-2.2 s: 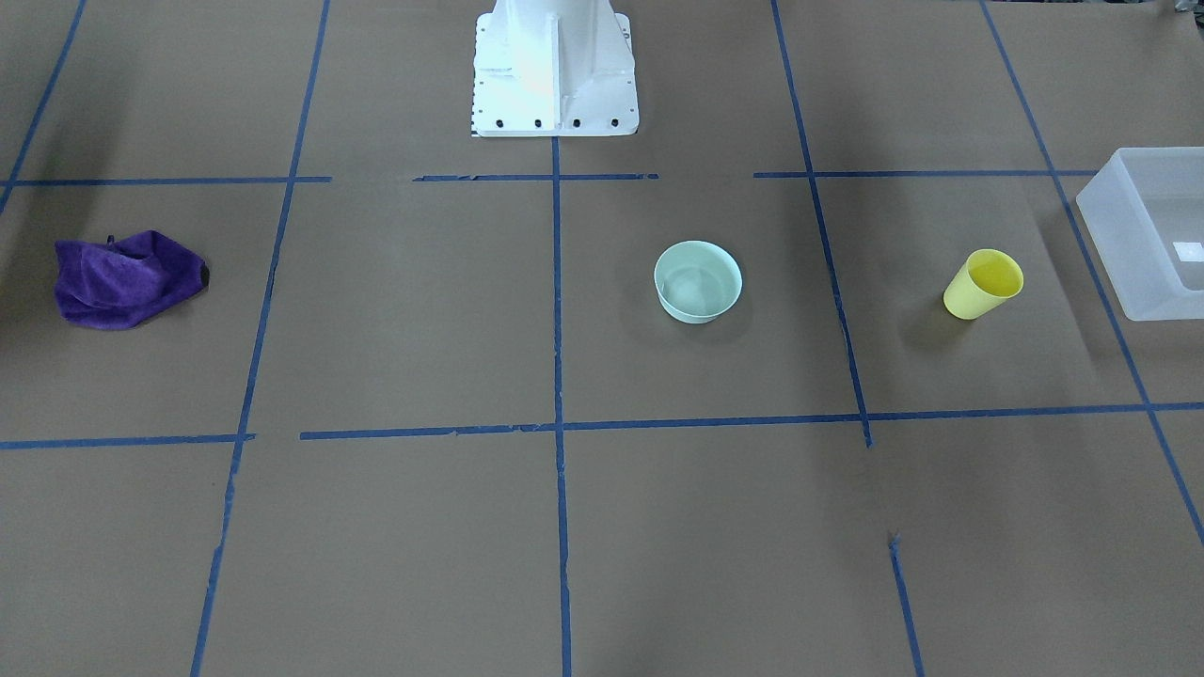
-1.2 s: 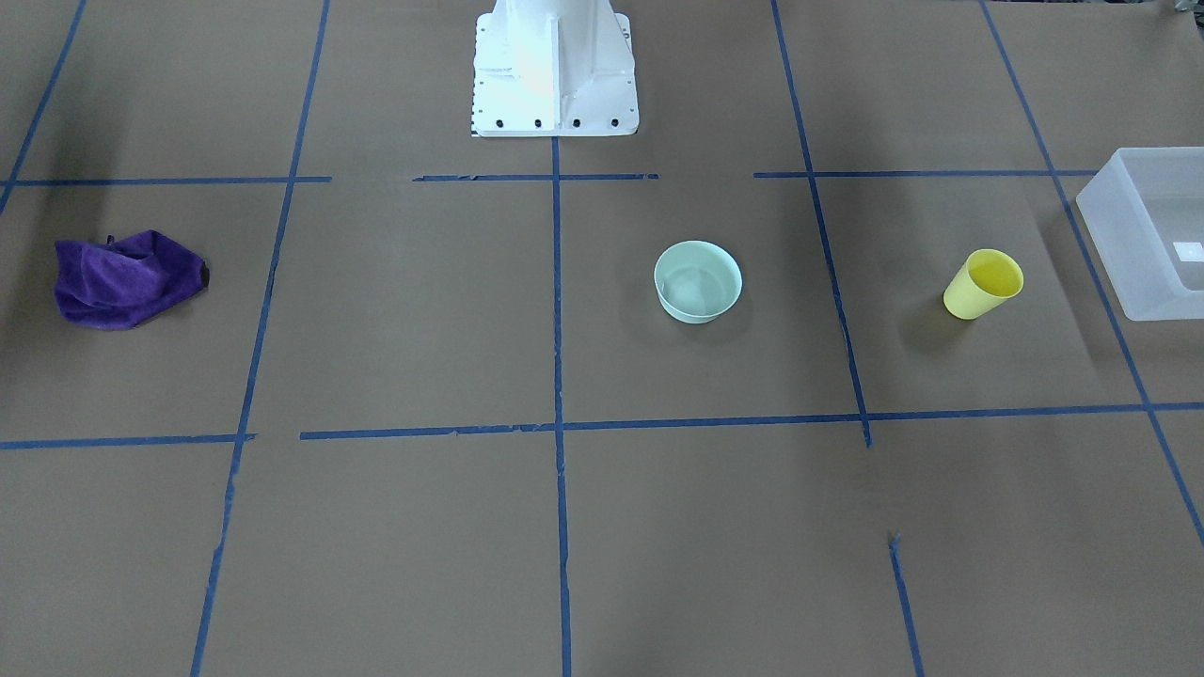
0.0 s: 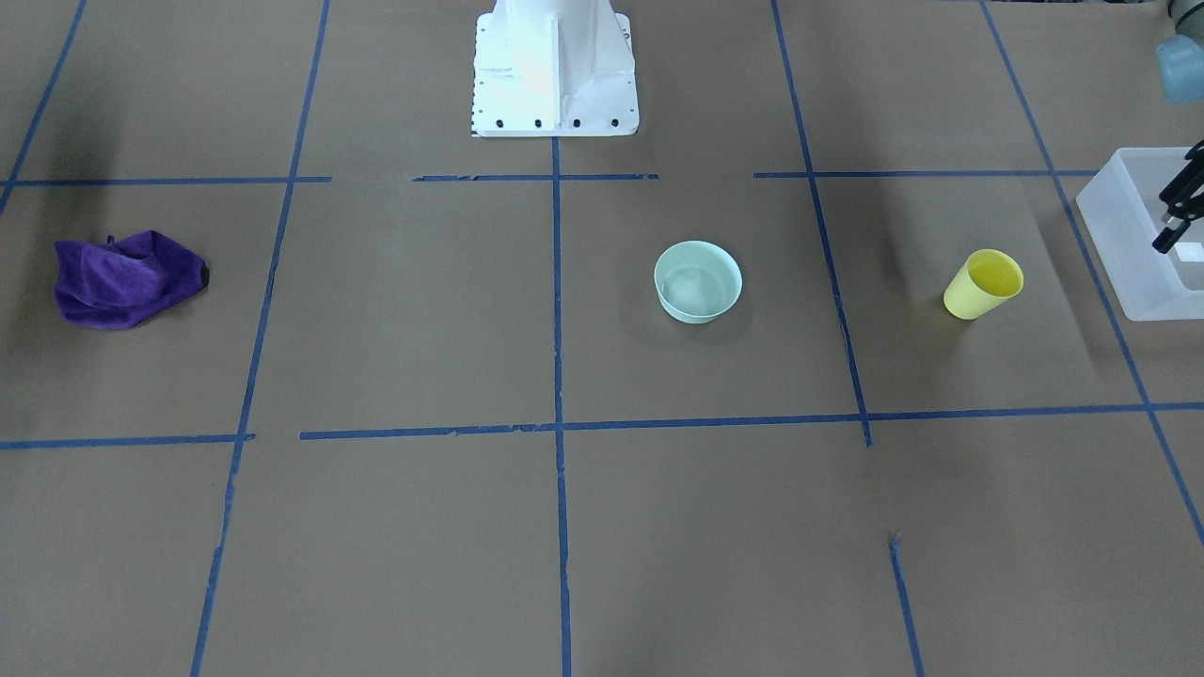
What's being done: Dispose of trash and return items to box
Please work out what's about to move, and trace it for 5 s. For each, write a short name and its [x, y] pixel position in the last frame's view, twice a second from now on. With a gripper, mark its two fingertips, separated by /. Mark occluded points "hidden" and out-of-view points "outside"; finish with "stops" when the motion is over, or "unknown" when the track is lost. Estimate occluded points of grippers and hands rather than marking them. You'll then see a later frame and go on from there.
yellow cup: [982, 284] [982, 284] [982, 284] [982, 284] [987, 281] [1018, 264] [1050, 247] hidden hidden [1200, 246] [1198, 260]
robot's left gripper: outside/[1162, 253] [1089, 290]/[1047, 288] [1034, 287]/[1005, 288] [1043, 274]/[1013, 274] [1022, 278]/[1005, 277] [1008, 276]/[1007, 276] [1079, 251]/[1077, 251] outside outside outside outside

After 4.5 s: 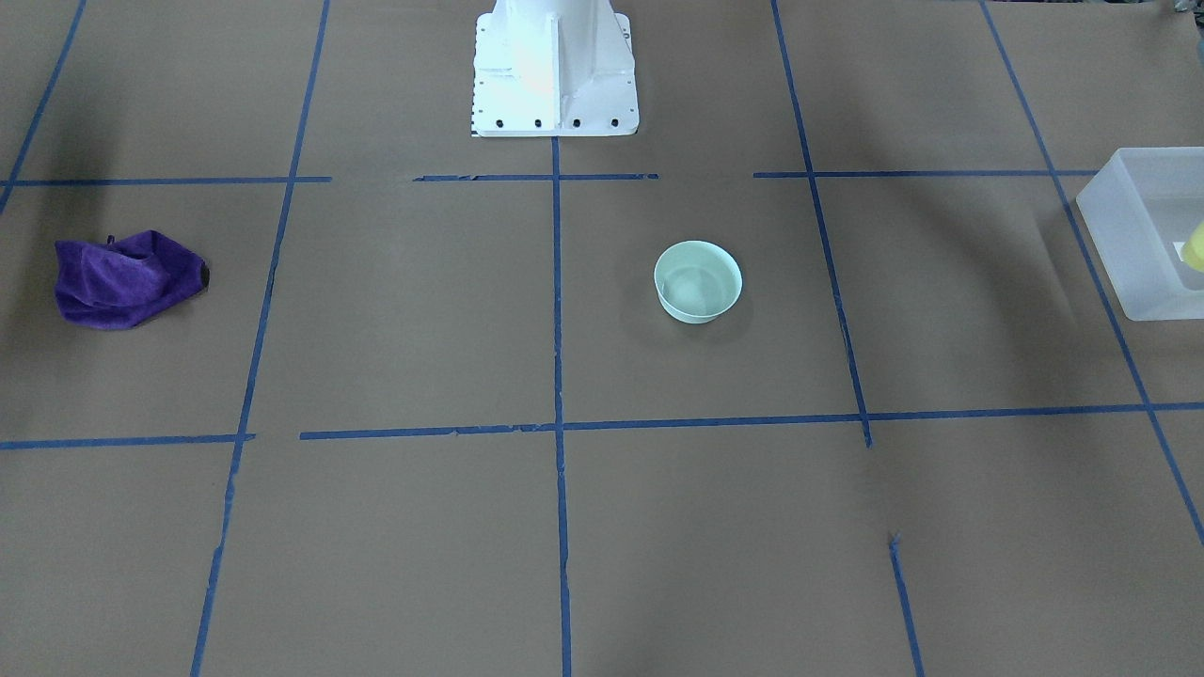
robot's left gripper: outside outside outside outside outside outside outside outside outside outside outside/[1193, 287]
robot's right gripper: outside outside outside outside [92, 268]/[21, 281] [176, 266]/[106, 286] [180, 271]/[127, 288] [145, 279]/[141, 280] [25, 255]/[22, 256] outside outside

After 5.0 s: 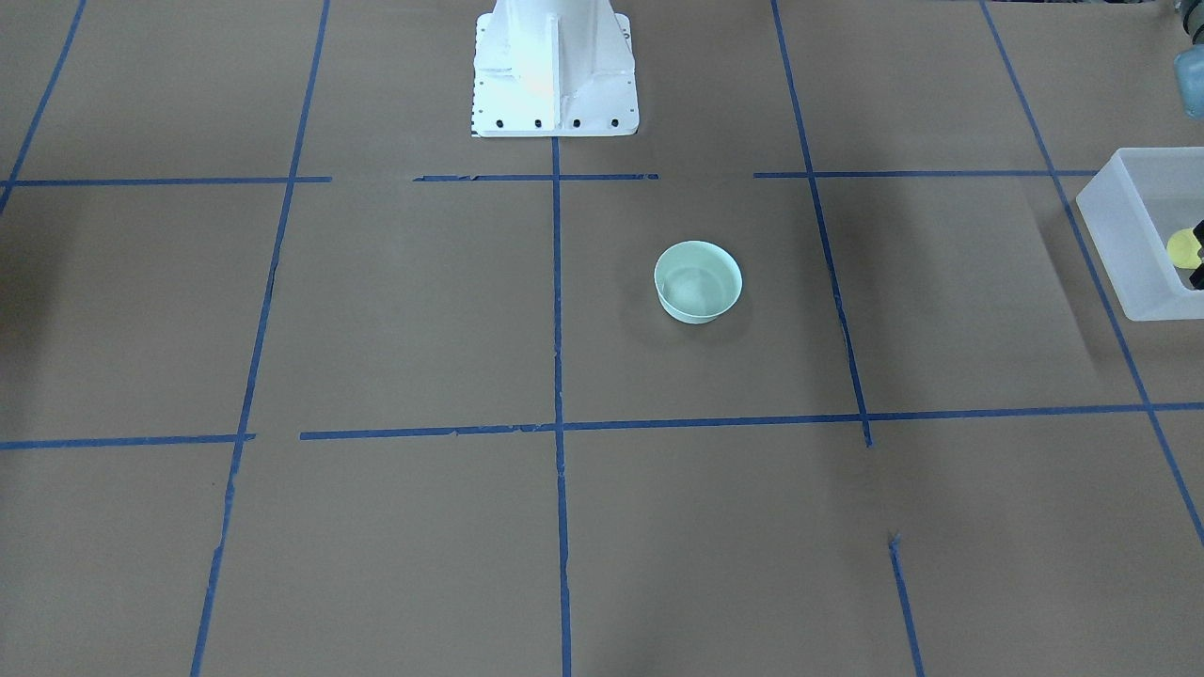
pale green bowl: [698, 282] [698, 282] [698, 282] [698, 282] [698, 282] [698, 282] [697, 281] [695, 278] [788, 272] [949, 263] [1103, 253]
robot's left gripper: outside/[1196, 287] outside/[1168, 287] outside/[1144, 296] [1113, 315]/[1031, 293] [915, 279]/[847, 269] [779, 277]/[735, 279] [754, 280]/[715, 285] [730, 275]/[720, 276] [784, 275]/[783, 275] [960, 272]/[959, 272] [1164, 251]/[1162, 251]

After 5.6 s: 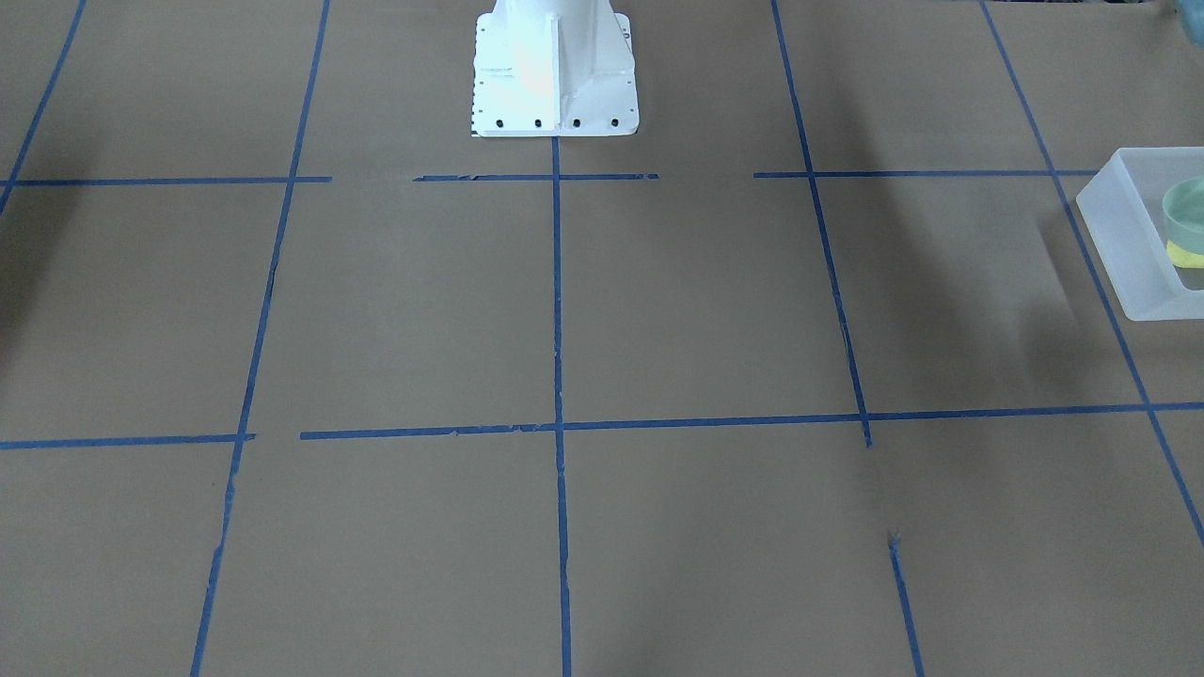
yellow cup: [1193, 248] [1195, 241] [1198, 235] [1200, 228] [1199, 211] [1198, 201] [1198, 205] [1198, 211] [1199, 217] [1200, 222] [1200, 227]
pale green bowl: [1198, 216] [1192, 231] [1186, 245] [1180, 259] stops
robot's left gripper: outside outside outside outside outside outside outside/[1196, 210] outside/[1198, 198] outside outside outside

